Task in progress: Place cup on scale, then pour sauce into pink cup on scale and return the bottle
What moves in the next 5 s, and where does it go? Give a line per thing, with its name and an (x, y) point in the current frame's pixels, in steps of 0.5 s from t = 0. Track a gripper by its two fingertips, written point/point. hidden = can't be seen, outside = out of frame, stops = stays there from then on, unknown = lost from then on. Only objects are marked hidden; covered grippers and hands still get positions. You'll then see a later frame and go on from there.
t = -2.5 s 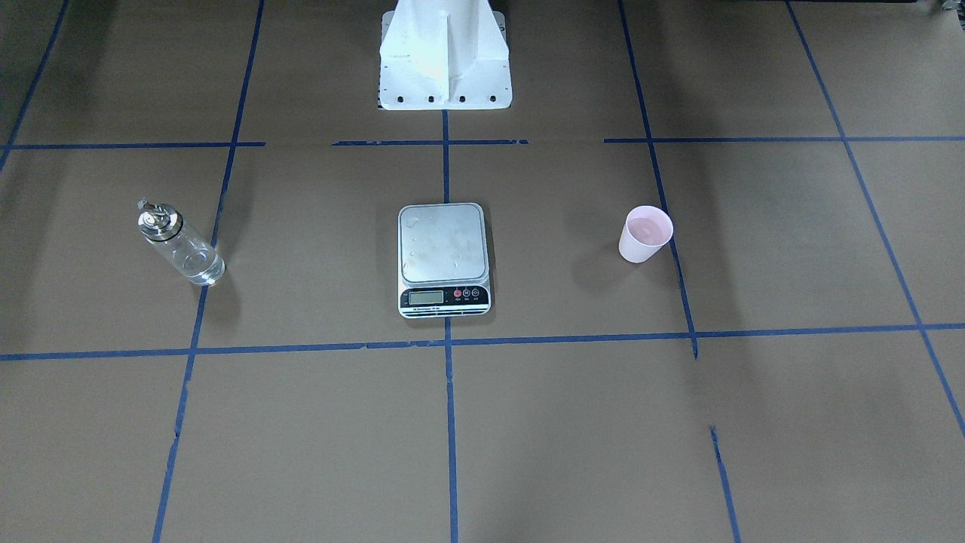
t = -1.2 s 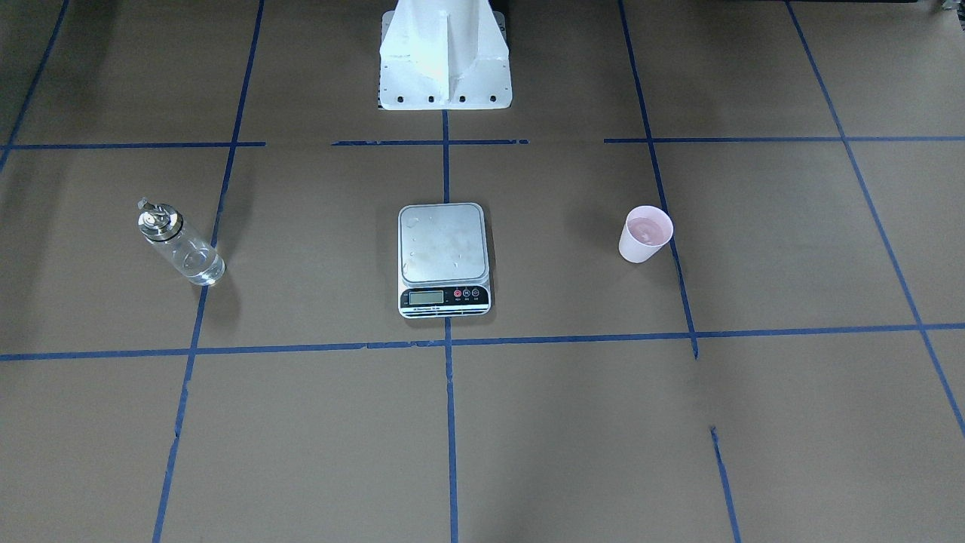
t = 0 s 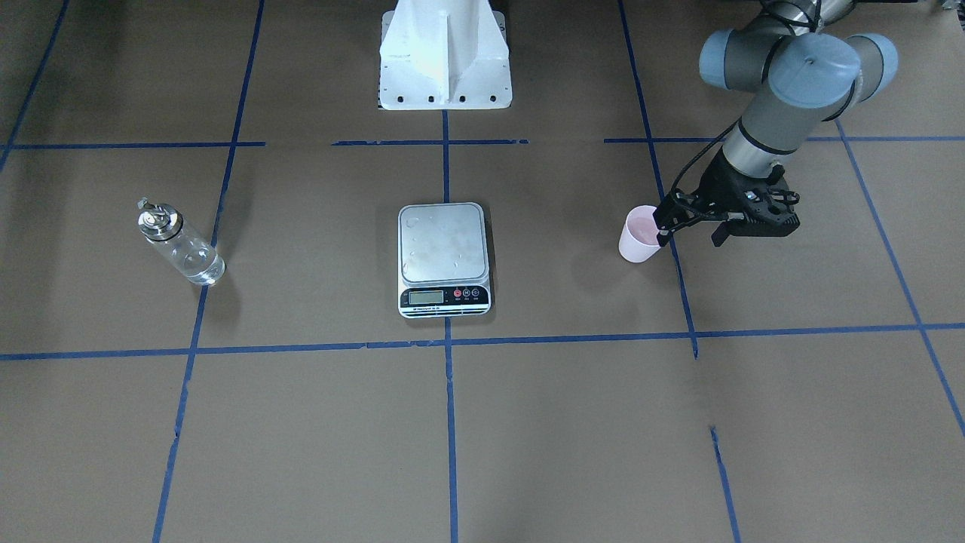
pink cup: (645, 234) (645, 234) (645, 234) (645, 234) (645, 234) (645, 234) (620, 221) (587, 205) (554, 189) (487, 209) (468, 218)
robot's left gripper: (712, 244)/(661, 243) (705, 247)/(655, 246) (705, 243)/(656, 241) (704, 239)/(654, 237) (696, 236)/(646, 233) (685, 236)/(649, 234) (666, 234)/(660, 234) (645, 183)/(644, 183) (579, 184)/(577, 185) (509, 203)/(507, 203) (477, 216)/(476, 217)
robot's right gripper: outside outside outside outside outside outside outside outside outside outside (51, 143)/outside

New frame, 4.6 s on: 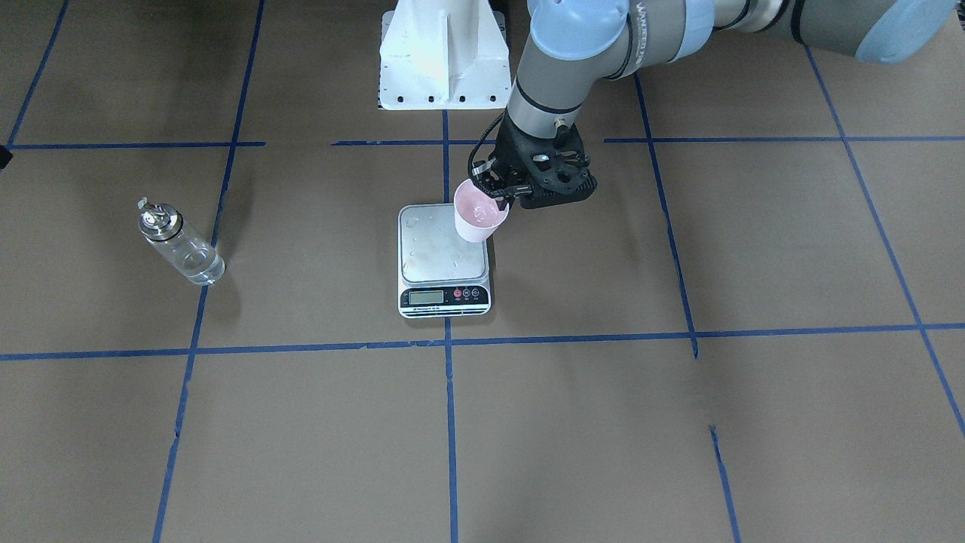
pink cup: (480, 211) (466, 219) (453, 227) (446, 231) stops
robot's left gripper: (504, 205)/(502, 205) (476, 217)/(474, 217) (471, 220)/(469, 220) (475, 221)/(460, 224) (491, 204)/(439, 211) (521, 187)/(459, 188) (567, 193)/(501, 190) (637, 189)/(570, 182) (677, 198)/(610, 189) stops
robot's right gripper: (2, 156)/outside (56, 141)/outside (84, 134)/(16, 139) (100, 126)/(33, 132) (123, 120)/(56, 125) (170, 120)/(103, 120) (172, 145)/(109, 148) (186, 188)/(125, 193) (211, 215)/(152, 222) (217, 228)/(157, 234) (211, 232)/(150, 238)

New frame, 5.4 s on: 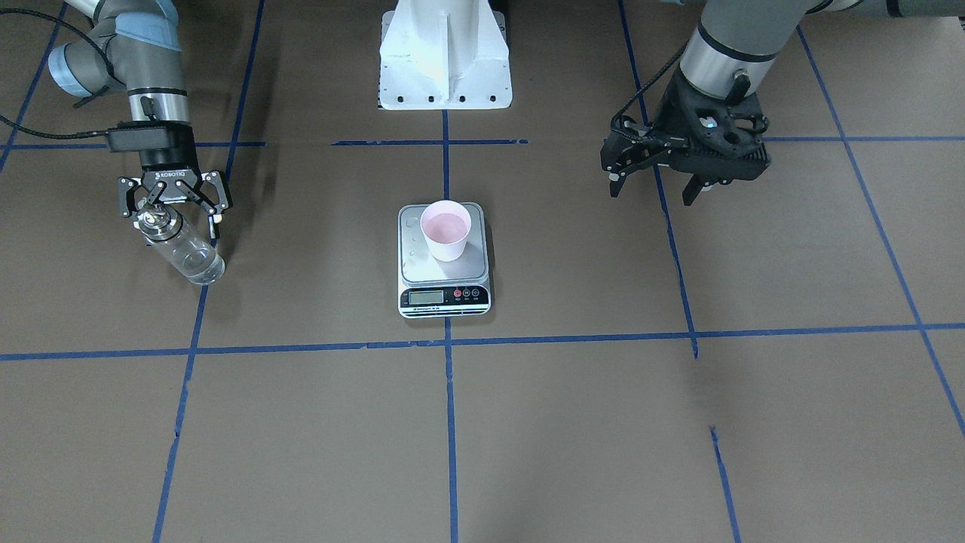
clear glass bottle with metal spout: (182, 244) (182, 244) (182, 244) (180, 246) (177, 248) (174, 250) (185, 250) (226, 250) (245, 241) (258, 231) (272, 220)
robot's left gripper: (682, 202)/(615, 193) (682, 202)/(615, 194) (681, 201)/(614, 193) (681, 201)/(614, 192) (680, 200)/(613, 192) (680, 199)/(613, 191) (687, 200)/(619, 191) (775, 219)/(702, 206) outside/(885, 221) outside outside
robot's right gripper: (210, 238)/(150, 242) (215, 243)/(155, 247) (218, 247)/(158, 251) (214, 255)/(153, 258) (209, 265)/(161, 269) (203, 267)/(158, 274) (217, 274)/(166, 279) (253, 278)/(199, 281) (264, 275)/(212, 278) (265, 270)/(216, 269) (281, 248)/(243, 238)

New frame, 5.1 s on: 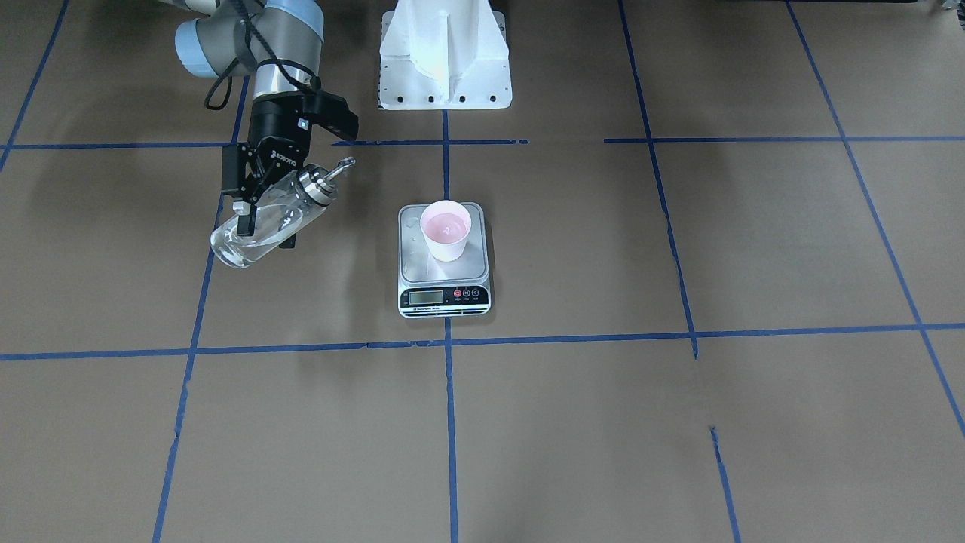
clear glass bottle with metal spout: (274, 217) (293, 224) (312, 231) (324, 234) (329, 233) (333, 232) (334, 230) (334, 229) (337, 226) stops
robot's right gripper: (284, 245)/(248, 233) (302, 243)/(275, 229) (315, 256)/(297, 241) (315, 262)/(306, 245) (318, 263)/(316, 245) (319, 259)/(321, 239) (320, 257)/(322, 237) (321, 255)/(324, 233) (325, 252)/(328, 230) stops

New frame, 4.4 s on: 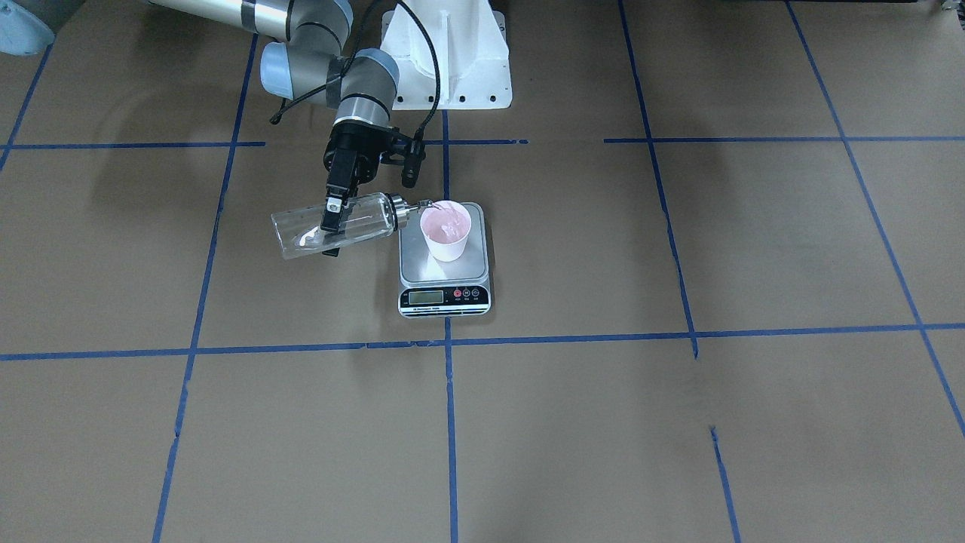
clear glass bottle with metal spout: (341, 223) (343, 224) (345, 225) (317, 228) (282, 231) (243, 239) (200, 255) (185, 263) (169, 271) (176, 269) (179, 268)
robot's right gripper: (328, 251)/(328, 229) (331, 253)/(327, 231) (339, 253)/(327, 232) (355, 242)/(325, 225) (342, 238)/(296, 230) (257, 274)/(208, 271) (223, 284)/(179, 279) (198, 289)/(155, 282) (189, 297)/(148, 288) (199, 292)/(159, 285) (200, 291)/(160, 284)

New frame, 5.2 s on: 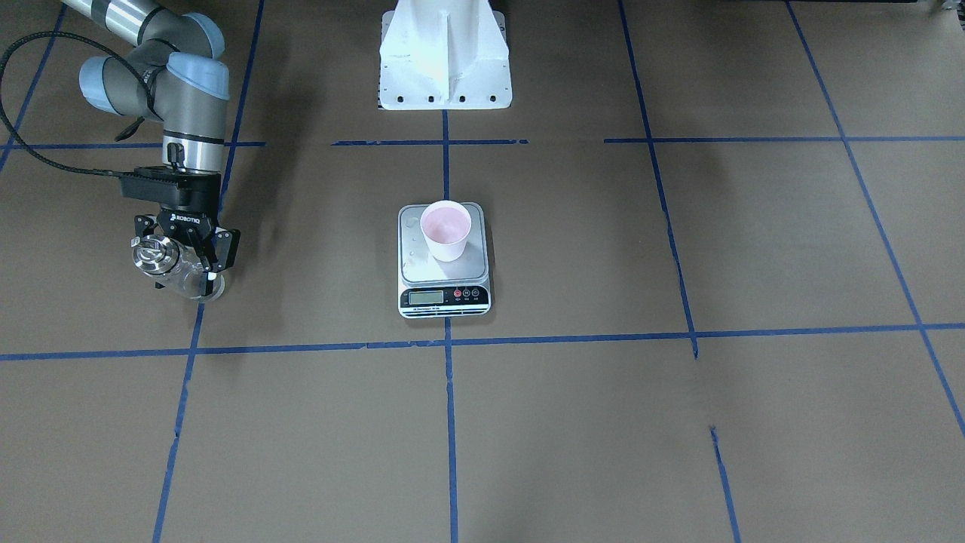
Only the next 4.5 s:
robot's right gripper: (200, 291)/(159, 284) (198, 291)/(157, 284) (205, 287)/(147, 277) (222, 275)/(163, 266) (230, 239)/(170, 230) (235, 191)/(173, 178) (231, 135)/(165, 119) (187, 115)/(105, 102) (60, 127)/outside outside

